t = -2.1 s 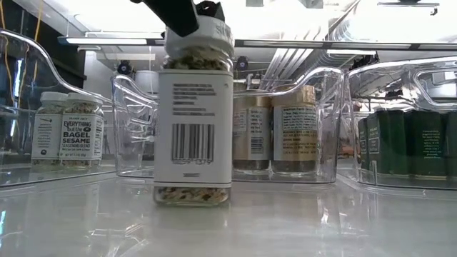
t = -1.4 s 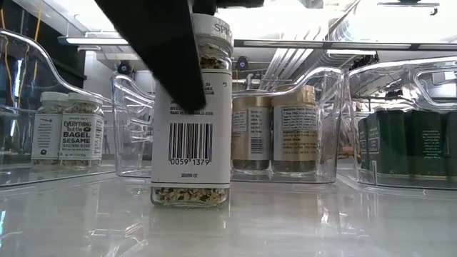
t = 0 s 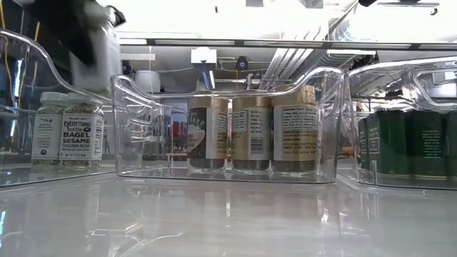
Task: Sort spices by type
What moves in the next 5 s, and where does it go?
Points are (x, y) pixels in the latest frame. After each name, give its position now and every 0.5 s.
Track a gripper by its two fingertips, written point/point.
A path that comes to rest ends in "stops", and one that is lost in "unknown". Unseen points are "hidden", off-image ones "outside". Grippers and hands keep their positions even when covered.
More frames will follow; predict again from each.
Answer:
white-lidded bagel seasoning jar: (94, 49) (124, 103) (125, 128) (125, 130) (125, 130) (125, 130) (125, 130) (125, 130) (125, 130) (128, 130) (132, 131)
white-lidded bagel seasoning jar: (51, 131) (51, 131) (53, 131) (53, 131) (53, 131) (57, 132) (60, 132) (60, 132) (60, 132) (62, 132) (66, 131)
white-lidded bagel seasoning jar: (82, 131) (82, 131) (84, 131) (84, 131) (85, 131) (89, 132) (91, 133) (91, 133) (91, 133) (96, 132) (103, 132)
gold-lidded spice jar: (208, 131) (208, 131) (208, 131) (208, 131) (208, 131) (208, 131) (208, 131) (208, 131) (208, 131) (213, 131) (220, 132)
gold-lidded spice jar: (251, 132) (251, 132) (251, 132) (251, 132) (251, 132) (251, 132) (251, 132) (251, 132) (251, 132) (257, 132) (264, 132)
gold-lidded spice jar: (294, 131) (294, 131) (294, 131) (294, 131) (294, 131) (294, 131) (294, 131) (294, 131) (294, 131) (300, 131) (307, 131)
green black pepper tin: (426, 144) (426, 144) (426, 144) (426, 144) (426, 144) (426, 144) (426, 144) (426, 144) (426, 144) (433, 144) (441, 144)
clear plastic bin: (59, 119) (59, 119) (61, 119) (61, 119) (61, 119) (61, 119) (61, 119) (61, 119) (61, 119) (65, 117) (71, 116)
clear plastic bin: (228, 130) (228, 130) (228, 130) (228, 130) (228, 130) (228, 130) (228, 130) (228, 130) (228, 130) (238, 130) (249, 131)
robot's left gripper: (106, 63)/(90, 58) (133, 107)/(123, 108) (143, 111)/(131, 112) (113, 66)/(100, 57) (64, 112)/(63, 112) (98, 128)/(98, 128) (94, 44)/(94, 44) outside outside outside outside
robot's right gripper: (366, 6)/(366, 6) (361, 2)/(361, 2) (361, 2)/(361, 2) (360, 4)/(360, 4) (352, 10)/(352, 10) (347, 12)/(347, 12) (394, 20)/(394, 20) outside outside outside outside

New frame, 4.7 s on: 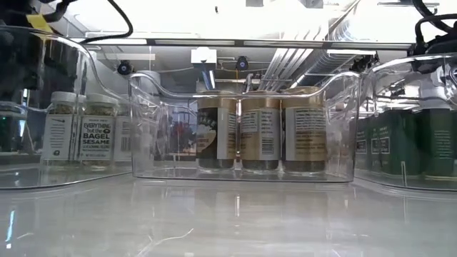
clear plastic bin: (244, 131) (252, 131) stops
robot's left gripper: outside outside (153, 14)/(153, 14) outside (110, 16)/(110, 16) (111, 16)/(111, 16) (111, 16)/(111, 16) (111, 17)/(111, 17) stops
robot's right gripper: outside outside (444, 70)/(444, 70) (408, 54)/(408, 54) (397, 51)/(397, 51) (377, 37)/(377, 37) (373, 12)/(373, 12) (375, 17)/(375, 17) (367, 41)/(367, 41) (357, 70)/(357, 70) (357, 71)/(357, 71)

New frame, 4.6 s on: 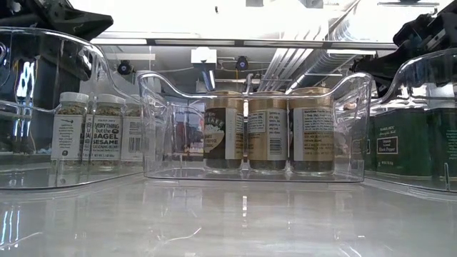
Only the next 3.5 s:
robot's left gripper: (111, 20)/(111, 20) (111, 20)/(111, 20) (110, 26)/(110, 26) (109, 58)/(109, 58) (104, 52)/(104, 52) stops

